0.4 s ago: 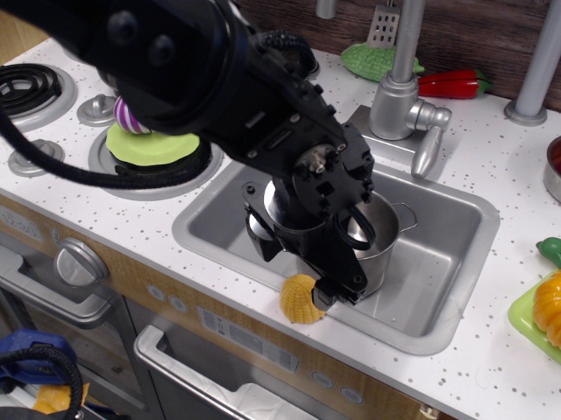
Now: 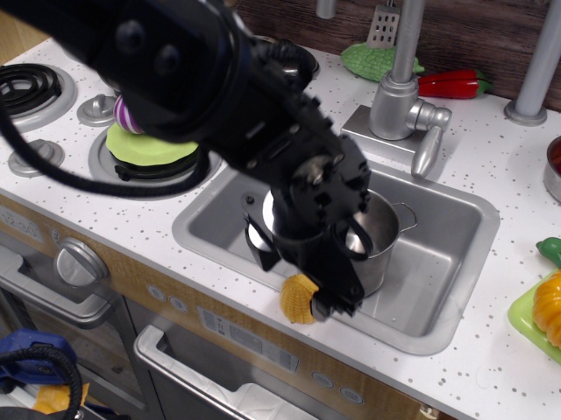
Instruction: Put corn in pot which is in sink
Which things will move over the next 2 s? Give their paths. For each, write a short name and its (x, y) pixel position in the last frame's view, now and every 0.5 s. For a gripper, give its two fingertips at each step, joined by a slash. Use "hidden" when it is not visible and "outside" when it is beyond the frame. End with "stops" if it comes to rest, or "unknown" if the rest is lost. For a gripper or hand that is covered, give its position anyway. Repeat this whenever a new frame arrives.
yellow toy corn: (303, 299) (303, 299) (296, 297) (314, 241) (337, 196)
black robot gripper: (266, 267)/(320, 316) (260, 278)/(308, 324) (274, 288)/(302, 318) (296, 231)/(323, 258) (321, 186)/(346, 212)

